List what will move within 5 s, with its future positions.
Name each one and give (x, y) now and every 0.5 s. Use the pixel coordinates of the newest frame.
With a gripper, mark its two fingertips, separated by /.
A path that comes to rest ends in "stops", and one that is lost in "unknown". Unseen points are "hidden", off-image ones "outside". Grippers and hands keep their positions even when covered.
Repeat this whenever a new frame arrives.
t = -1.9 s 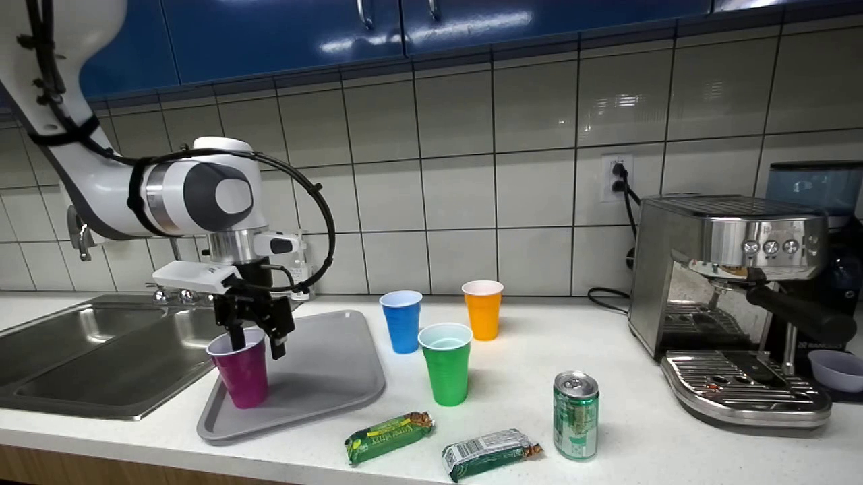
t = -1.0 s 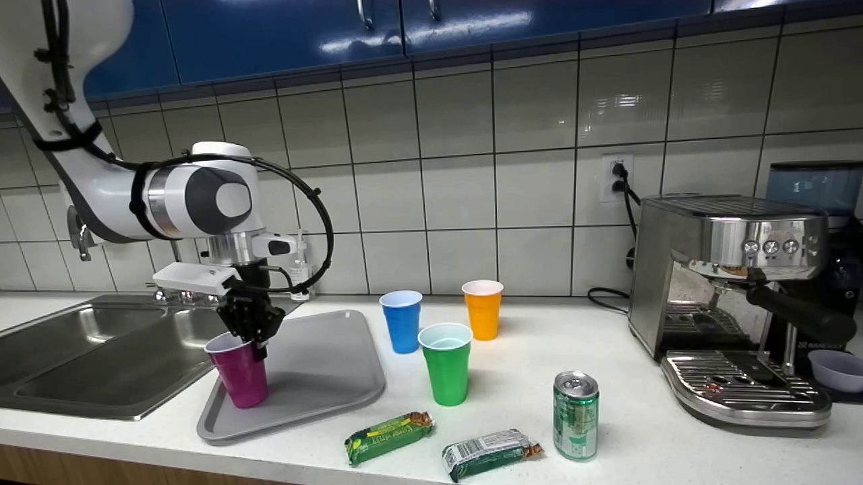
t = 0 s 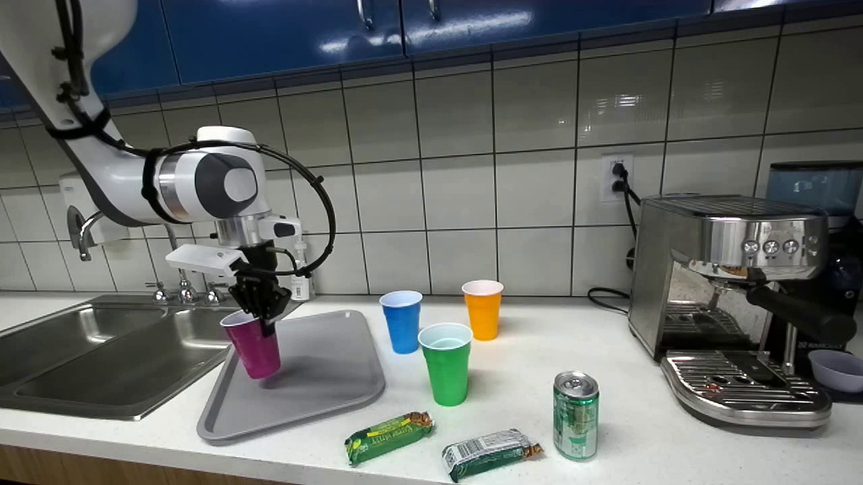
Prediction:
purple plastic cup: (255, 344) (270, 330) (299, 317) (317, 304) (332, 297) (344, 294) (356, 293) (367, 291) (375, 295) (380, 297) (383, 298)
gripper: (269, 334)/(268, 334) (285, 322)/(284, 322) (312, 309)/(311, 309) (329, 298)/(328, 297) (344, 291)/(343, 291) (357, 286)/(356, 286) (370, 283)/(370, 283) (380, 286)/(379, 286) (388, 291)/(387, 290) (392, 291)/(391, 291) (399, 292)/(388, 289)

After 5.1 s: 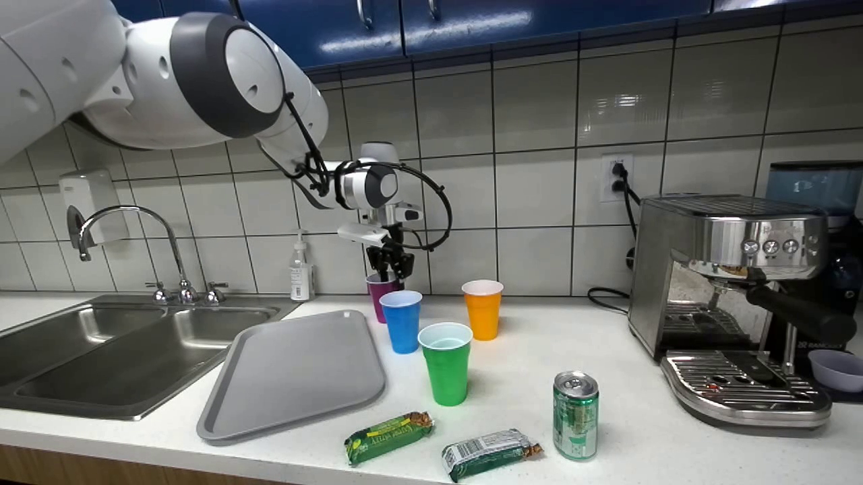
gripper: (401, 290)/(386, 287) (407, 284)/(381, 277) (407, 280)/(381, 273) (402, 275)/(376, 269) (390, 276)/(362, 270) (372, 279)/(342, 274) (358, 287)/(325, 283) (347, 296)/(311, 293) (337, 302)/(298, 298) (331, 309)/(290, 306) (353, 312)/(311, 311)

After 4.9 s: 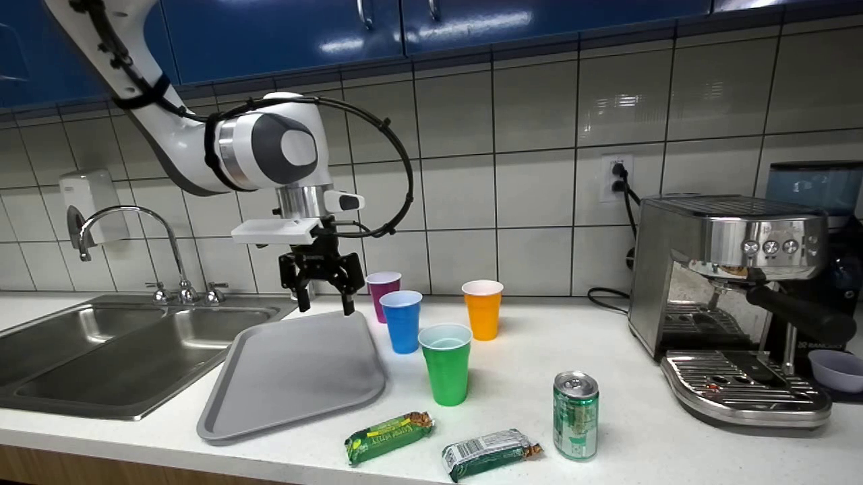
green plastic cup: (446, 362) (446, 362) (446, 362) (446, 362) (446, 362) (447, 360) (448, 356) (432, 347) (390, 341) (356, 337) (325, 337)
gripper: (348, 313)/(306, 311) (392, 314)/(349, 312) (424, 323)/(381, 321) (438, 333)/(396, 330) (444, 336)/(405, 335) (434, 343)/(420, 342) (433, 341)/(431, 341) (415, 330)/(413, 330) (375, 324)/(372, 324) (340, 322)/(337, 322) (309, 321)/(307, 321)

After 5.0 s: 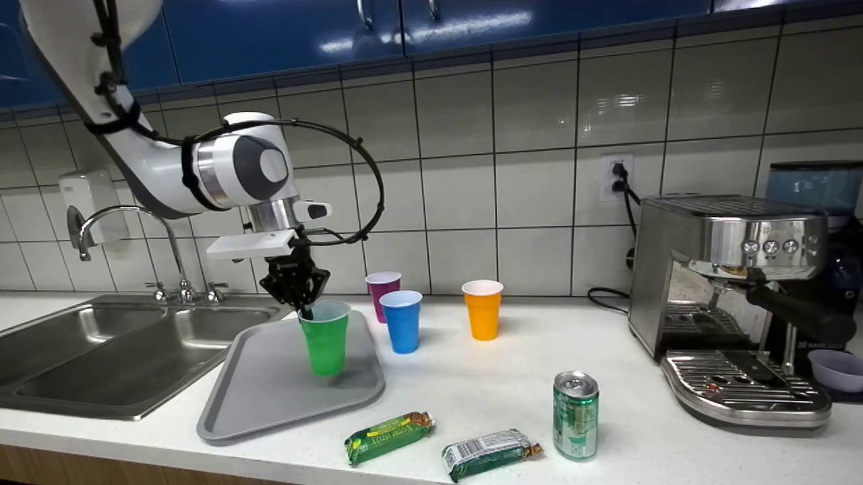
green plastic cup: (325, 337) (308, 335) (302, 327) (299, 319) stops
gripper: (309, 321)/(307, 321) (292, 321)/(290, 321) (287, 315)/(285, 315) (282, 308)/(280, 308) (284, 305)/(279, 305) (295, 304)/(270, 307) (299, 294)/(263, 298) (296, 282)/(259, 286) (296, 274)/(258, 278) (307, 273)/(268, 276) (328, 279)/(288, 282)

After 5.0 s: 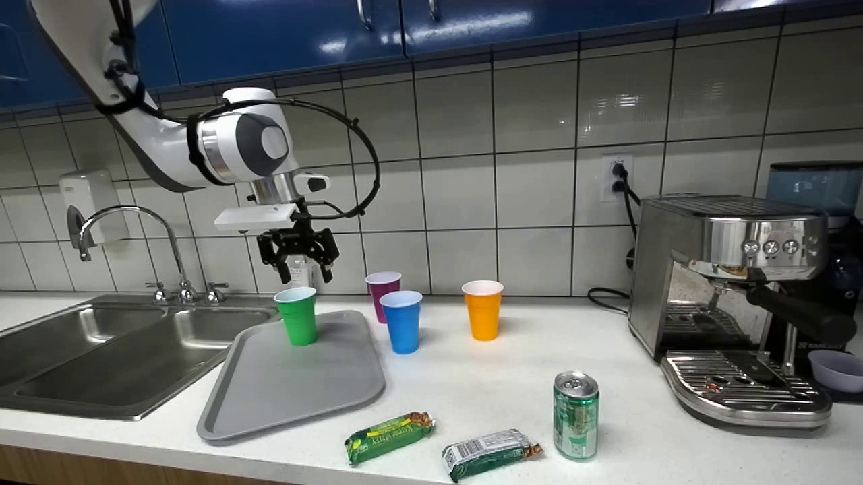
gripper: (328, 279)/(288, 282) (355, 286)/(316, 288) (369, 301)/(332, 299) (371, 327)/(338, 320) (381, 357)/(351, 344) (398, 380)/(368, 362) (408, 407)/(379, 385) (402, 434)/(378, 405) (398, 453)/(380, 418) (397, 459)/(383, 426) (395, 448)/(388, 433)

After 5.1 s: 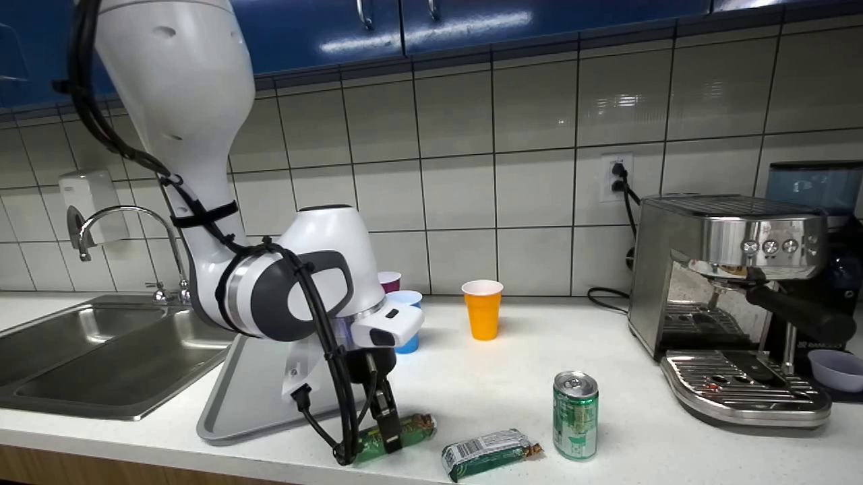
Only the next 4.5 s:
green and yellow granola bar: (390, 438) (388, 413) (387, 388) (370, 373) (352, 358) (338, 346) (336, 343) stops
gripper: (395, 448)/(388, 433) (401, 429)/(393, 417) (395, 396)/(385, 387) (376, 367)/(366, 361) (362, 353)/(350, 349) (346, 350)/(333, 347) (347, 347)/(333, 344) stops

